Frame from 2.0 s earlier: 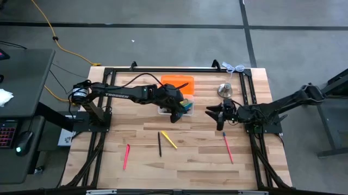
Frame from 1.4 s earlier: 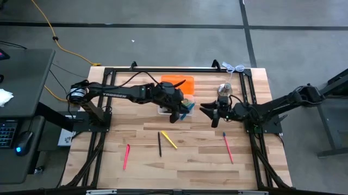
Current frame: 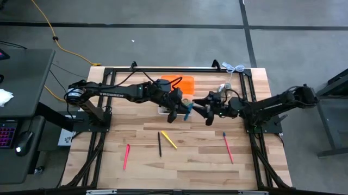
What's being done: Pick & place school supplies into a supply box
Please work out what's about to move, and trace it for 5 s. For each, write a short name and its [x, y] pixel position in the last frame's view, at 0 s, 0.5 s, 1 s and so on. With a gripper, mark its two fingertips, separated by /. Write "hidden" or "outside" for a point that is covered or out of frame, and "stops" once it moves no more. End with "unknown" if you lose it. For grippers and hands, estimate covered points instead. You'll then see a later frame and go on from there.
blue marker: [189, 112] [189, 113] [187, 105] [187, 106] [186, 106] [186, 107] [185, 107] [185, 107] [185, 107] [187, 106] [194, 102]
robot's left gripper: [190, 110]/[190, 112] [190, 111]/[190, 112] [187, 105]/[187, 106] [188, 106]/[188, 107] [188, 106]/[188, 107] [186, 107]/[186, 108] [185, 107]/[185, 108] [185, 107]/[185, 108] [185, 107]/[185, 108] [185, 105]/[186, 109] [180, 100]/[181, 105]
robot's right gripper: [191, 107]/[192, 101] [188, 105]/[189, 99] [190, 108]/[190, 102] [190, 105]/[190, 99] [183, 105]/[184, 99] [180, 104]/[181, 98] [180, 102]/[181, 98] [180, 100]/[181, 99] [180, 100]/[181, 99] [182, 99]/[182, 99] [190, 95]/[190, 94]

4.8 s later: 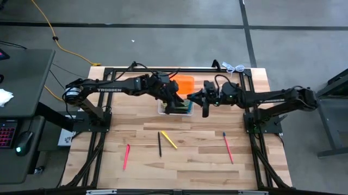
blue marker: [191, 104] [198, 100] [198, 96] [189, 95] [181, 94] hidden hidden hidden hidden [172, 101] [173, 102]
robot's left gripper: [184, 102]/[184, 106] [174, 100]/[176, 105] [167, 102]/[169, 106] [153, 101]/[155, 104] [146, 99]/[147, 103] [142, 99]/[143, 103] stops
robot's right gripper: [186, 97]/[187, 96] [196, 91]/[196, 91] [198, 91]/[198, 91] [189, 88]/[189, 88] [174, 88]/[174, 87] [167, 89]/[167, 89] [168, 89]/[168, 88] [167, 92]/[167, 91] [161, 94]/[161, 93] [161, 94]/[161, 93] [163, 99]/[163, 98]

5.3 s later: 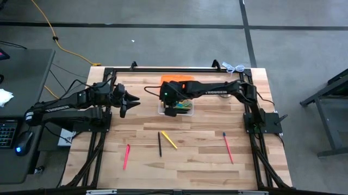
robot's right gripper: [166, 101]/[166, 101] [169, 101]/[169, 100] [170, 103]/[170, 102] [170, 104]/[170, 102] [170, 105]/[170, 103] [170, 103]/[170, 101] [180, 109]/[180, 107] [193, 125]/[193, 124] [214, 131]/[215, 130] [225, 137]/[226, 136] [225, 142]/[226, 142]

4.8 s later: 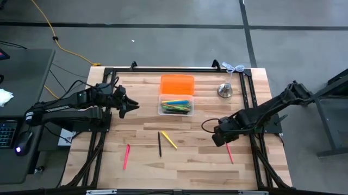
red pencil with blue cap: [228, 148] [228, 148] [228, 148] [228, 148] [228, 148] [229, 148] [228, 147] [225, 145] [219, 139] [213, 132] [204, 116]
robot's right gripper: [225, 142]/[226, 141] [225, 143]/[226, 142] [224, 142]/[226, 141] [224, 143]/[228, 141] [225, 143]/[229, 142] [225, 143]/[227, 142] [226, 142]/[226, 142] [223, 140]/[223, 140] [217, 140]/[217, 140] [209, 126]/[209, 126] [199, 109]/[199, 109]

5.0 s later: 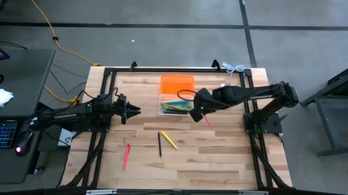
red pencil with blue cap: [204, 116] [192, 109] [180, 113] [175, 118] [179, 123] [174, 114] [171, 107] [170, 102] [173, 100] [176, 101] [177, 104]
robot's right gripper: [199, 109]/[199, 109] [189, 105]/[189, 105] [176, 110]/[176, 110] [172, 115]/[172, 115] [178, 121]/[178, 121] [170, 112]/[170, 112] [168, 100]/[168, 100] [166, 96]/[166, 96] [166, 94]/[166, 94] [169, 98]/[169, 98] [171, 103]/[171, 103]

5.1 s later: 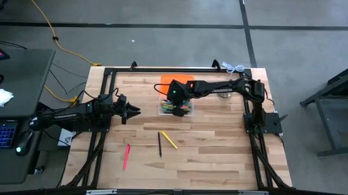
robot's left gripper: [140, 110]/[141, 113] [140, 110]/[141, 113] [140, 110]/[141, 113] [140, 110]/[141, 113] [140, 110]/[141, 114] [140, 111]/[141, 114] [140, 111]/[141, 114] [140, 111]/[140, 115] [140, 113]/[140, 116] [140, 116]/[139, 119] [139, 117]/[139, 120]
robot's right gripper: [171, 103]/[171, 103] [172, 104]/[172, 104] [173, 103]/[173, 103] [173, 106]/[173, 106] [172, 105]/[172, 105] [172, 107]/[172, 107] [173, 107]/[173, 104] [171, 105]/[172, 102] [170, 127]/[169, 123] [168, 137]/[168, 132] [166, 137]/[167, 134]

